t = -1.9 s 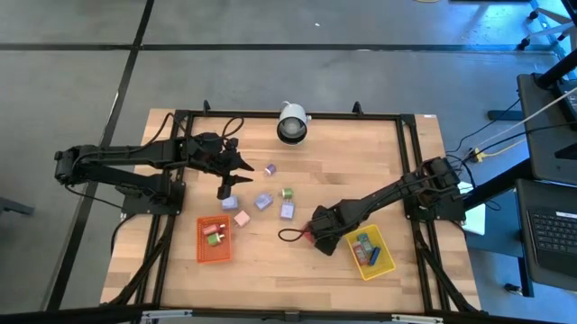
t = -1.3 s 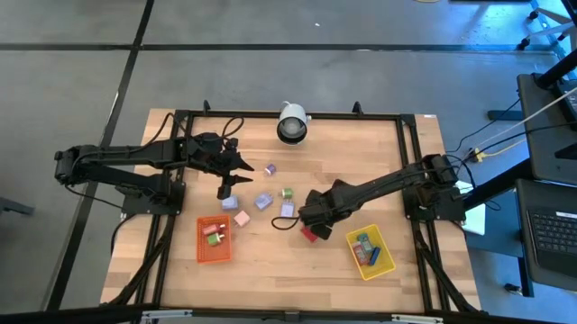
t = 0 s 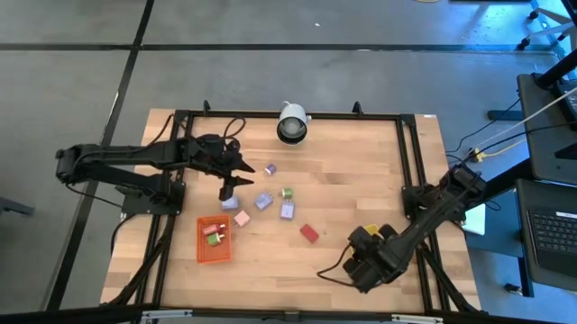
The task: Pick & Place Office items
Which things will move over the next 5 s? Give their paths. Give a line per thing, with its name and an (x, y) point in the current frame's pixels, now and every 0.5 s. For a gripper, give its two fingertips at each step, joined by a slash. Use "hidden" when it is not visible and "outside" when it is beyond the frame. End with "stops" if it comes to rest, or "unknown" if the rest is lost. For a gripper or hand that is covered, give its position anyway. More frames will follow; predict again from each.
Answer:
lavender block: (263, 201) (263, 201) (263, 201) (263, 201) (263, 201) (263, 201) (263, 201) (263, 201) hidden (265, 198) (249, 203)
robot's left gripper: (255, 173)/(254, 183) (265, 184)/(263, 194) (266, 184)/(264, 196) (259, 187)/(258, 199) (267, 187)/(269, 200) (260, 186)/(265, 198) (261, 197)/(266, 208) (262, 198)/(267, 210) (264, 199)/(268, 211) (264, 202)/(266, 212) (248, 192)/(250, 203)
robot's right gripper: (360, 252)/(367, 246) (359, 251)/(366, 245) (356, 247)/(366, 238) (343, 215)/(354, 205) (347, 183)/(360, 172) (352, 177)/(364, 165) (351, 178)/(364, 166) (351, 178)/(363, 167) stops

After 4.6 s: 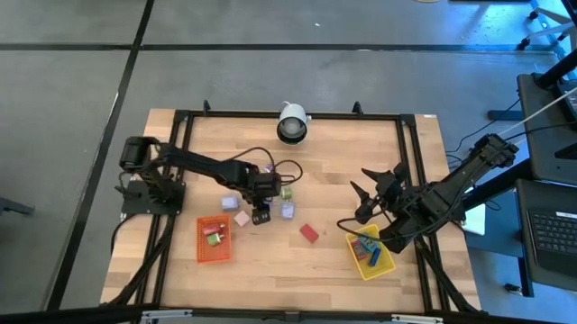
lavender block: (265, 198) (245, 204) (225, 211) hidden hidden hidden hidden hidden hidden (220, 236) (220, 236)
robot's left gripper: (264, 201)/(267, 212) (238, 192)/(240, 203) (219, 207)/(221, 220) (215, 216)/(217, 229) (216, 224)/(217, 238) (213, 228)/(214, 242) (213, 233)/(214, 246) (215, 227)/(216, 242) (238, 180)/(244, 194) (257, 163)/(264, 174) (258, 149)/(264, 158)

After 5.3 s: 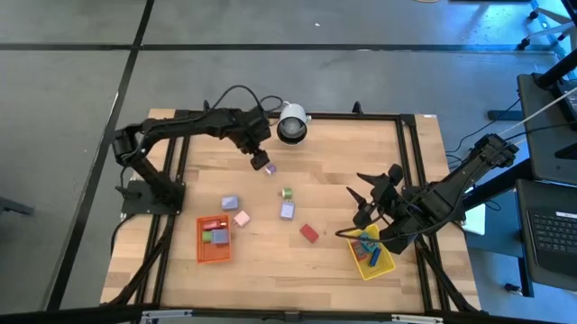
robot's left gripper: (259, 152)/(265, 162) (264, 161)/(270, 171) (266, 163)/(272, 173) (268, 161)/(274, 172) (268, 166)/(274, 177) (270, 168)/(273, 175) (269, 171)/(272, 176) (264, 165)/(267, 170) (245, 169)/(248, 176) (222, 200)/(225, 208) (214, 233)/(216, 240)

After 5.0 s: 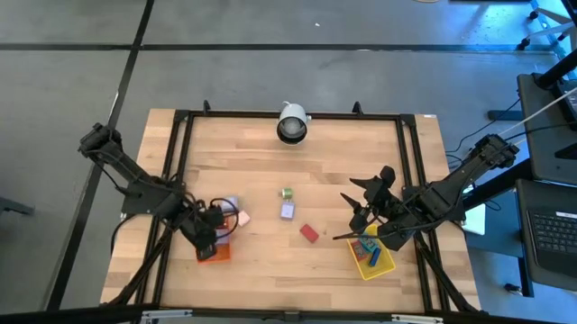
robot's left gripper: (214, 233)/(216, 240) (212, 247)/(214, 254) (213, 250)/(215, 261) (219, 241)/(220, 254) (236, 209)/(241, 221) (239, 204)/(248, 216) (235, 211)/(242, 223) (239, 212)/(246, 224) (239, 215)/(245, 227) (239, 217)/(244, 227) (244, 218)/(248, 228)
robot's right gripper: (341, 194)/(350, 180) (340, 194)/(349, 181) (341, 197)/(349, 184) (341, 198)/(349, 184) (340, 199)/(348, 185) (335, 207)/(343, 192) (335, 207)/(342, 193) (335, 210)/(342, 196) stops

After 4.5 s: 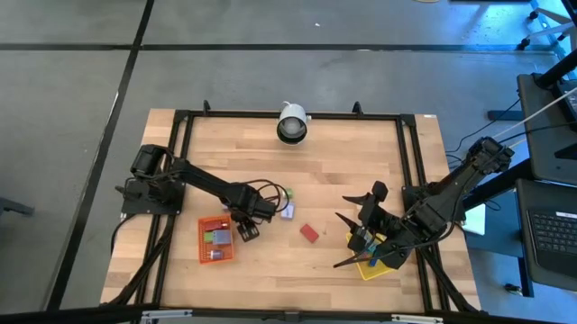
robot's left gripper: (239, 217)/(244, 227) (244, 218)/(248, 228) (252, 210)/(256, 221) (249, 194)/(255, 205) (218, 226)/(222, 237) (208, 237)/(212, 248) (210, 242)/(214, 253) (211, 243)/(214, 255) (212, 239)/(215, 253) (239, 229)/(240, 244) (247, 197)/(250, 211)
robot's right gripper: (336, 213)/(343, 198) (336, 213)/(343, 198) (336, 214)/(343, 199) (337, 219)/(343, 204) (335, 222)/(341, 207) (335, 222)/(341, 207) (335, 222)/(341, 207) (335, 222)/(340, 207) (334, 223)/(340, 208) (328, 212)/(335, 198) (322, 204)/(329, 190)

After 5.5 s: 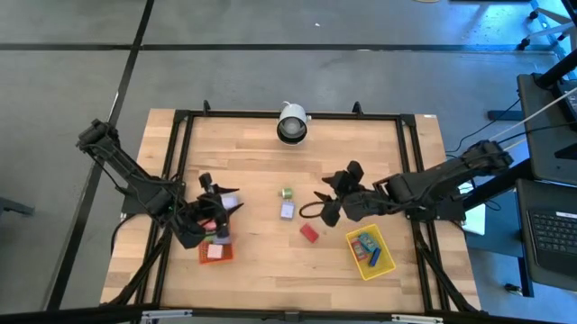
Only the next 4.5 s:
robot's right gripper: (315, 193)/(322, 181) (307, 210)/(314, 199) (304, 222)/(310, 212) (307, 237)/(314, 225) (306, 239)/(313, 227) (306, 237)/(312, 226) (307, 235)/(312, 227) (307, 235)/(311, 228) (303, 233)/(307, 225) (307, 221)/(311, 212)

